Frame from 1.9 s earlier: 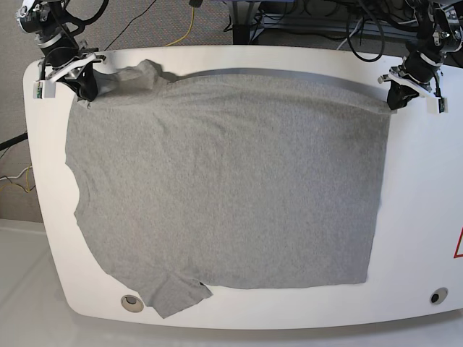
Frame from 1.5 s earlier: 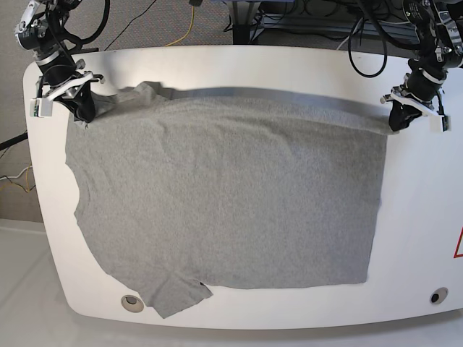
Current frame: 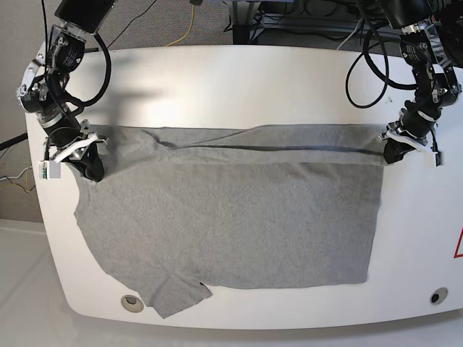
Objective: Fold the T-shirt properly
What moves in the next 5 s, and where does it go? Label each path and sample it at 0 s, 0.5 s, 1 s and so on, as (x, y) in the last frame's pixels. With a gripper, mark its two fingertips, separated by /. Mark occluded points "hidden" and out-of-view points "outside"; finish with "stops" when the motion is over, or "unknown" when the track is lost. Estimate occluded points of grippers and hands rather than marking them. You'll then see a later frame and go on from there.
robot's left gripper: (394, 163)/(393, 163) (395, 163)/(394, 163) (386, 171)/(386, 171) (389, 167)/(386, 168) (400, 152)/(385, 156) (404, 162)/(388, 166) (408, 157)/(392, 158) (401, 152)/(386, 154) (401, 155)/(385, 157) (401, 152)/(386, 154) (400, 150)/(385, 152)
robot's right gripper: (98, 178)/(97, 178) (98, 186)/(98, 186) (101, 199)/(101, 199) (116, 195)/(113, 195) (125, 185)/(106, 185) (101, 177)/(81, 175) (81, 148)/(62, 144) (78, 139)/(61, 134) (83, 136)/(67, 130) (79, 138)/(64, 132) (76, 139)/(61, 132)

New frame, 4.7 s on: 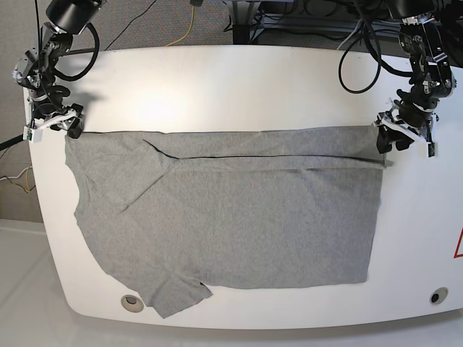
grey T-shirt: (224, 210) (224, 210) (224, 210) (224, 210) (224, 210) (224, 210) (224, 210) (224, 210) (224, 210) (224, 209) (223, 192)
robot's left gripper: (400, 152)/(385, 154) (399, 149)/(384, 151) (397, 153)/(382, 155) (395, 151)/(380, 153) (392, 145)/(378, 147) (391, 145)/(377, 148) (388, 145)/(374, 148) (378, 145)/(377, 145) (377, 145)/(377, 145) (378, 145)/(377, 145) (383, 120)/(382, 120)
robot's right gripper: (77, 138)/(62, 132) (77, 140)/(62, 132) (76, 140)/(62, 133) (74, 138)/(66, 134) (77, 143)/(62, 134) (75, 149)/(60, 140) (73, 145)/(65, 140) (73, 143)/(72, 142) (79, 146)/(78, 145) (78, 144)/(77, 143) (68, 114)/(67, 114)

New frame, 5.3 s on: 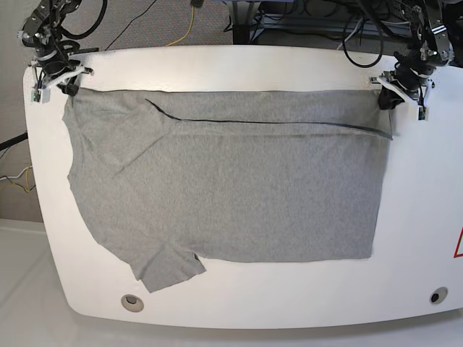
grey T-shirt: (224, 177) (220, 160) (224, 154) (223, 150) stops
robot's left gripper: (387, 107)/(386, 107) (387, 97)/(386, 97) (395, 91)/(394, 91) (394, 87)/(393, 87) (393, 86)/(392, 86) (401, 87)/(386, 86) (412, 93)/(395, 92) (425, 107)/(407, 106) (440, 164)/(421, 164) (429, 192)/(409, 192) (424, 205)/(406, 206)
robot's right gripper: (72, 94)/(70, 94) (73, 72)/(72, 72) (69, 69)/(67, 68) (63, 69)/(62, 68) (66, 70)/(65, 70) (74, 73)/(59, 71) (69, 76)/(51, 73) (63, 81)/(45, 77) (49, 135)/(30, 132) (68, 177)/(47, 178) (83, 205)/(62, 207)

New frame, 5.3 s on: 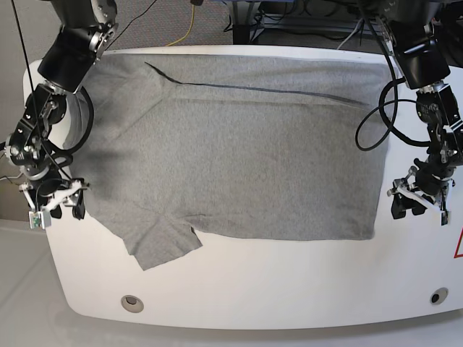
robot's left gripper: (417, 217)/(400, 220) (409, 224)/(393, 228) (405, 226)/(390, 230) (403, 215)/(388, 219) (402, 217)/(387, 222) (396, 217)/(381, 222) (379, 213)/(364, 217) (382, 212)/(367, 215) stops
robot's right gripper: (81, 218)/(61, 217) (97, 217)/(80, 214) (116, 223)/(99, 222) (125, 222)/(109, 220) (129, 217)/(112, 215) (126, 218)/(109, 216) (125, 214)/(108, 212) (127, 214)/(110, 212) stops

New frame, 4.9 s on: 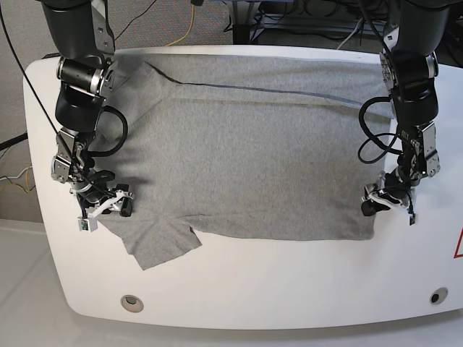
robot's left gripper: (382, 212)/(369, 215) (382, 212)/(368, 215) (373, 209)/(372, 209) (371, 210)/(371, 210) (372, 210)/(371, 211) (379, 212)/(370, 214) (387, 215)/(373, 218) (384, 210)/(373, 213) stops

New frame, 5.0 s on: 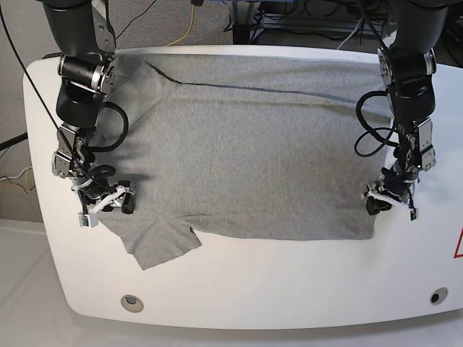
robot's left gripper: (383, 211)/(373, 214) (378, 210)/(376, 210) (376, 212)/(366, 214) (371, 211)/(367, 212) (370, 210)/(370, 210) stops
robot's right gripper: (130, 213)/(113, 211) (130, 213)/(113, 210) (129, 214)/(112, 212) (127, 217)/(110, 215) (129, 214)/(111, 212) (125, 212)/(108, 209) (104, 206)/(87, 203) (114, 215)/(96, 213) (109, 226)/(91, 223) (113, 220)/(95, 218) (114, 219)/(95, 217)

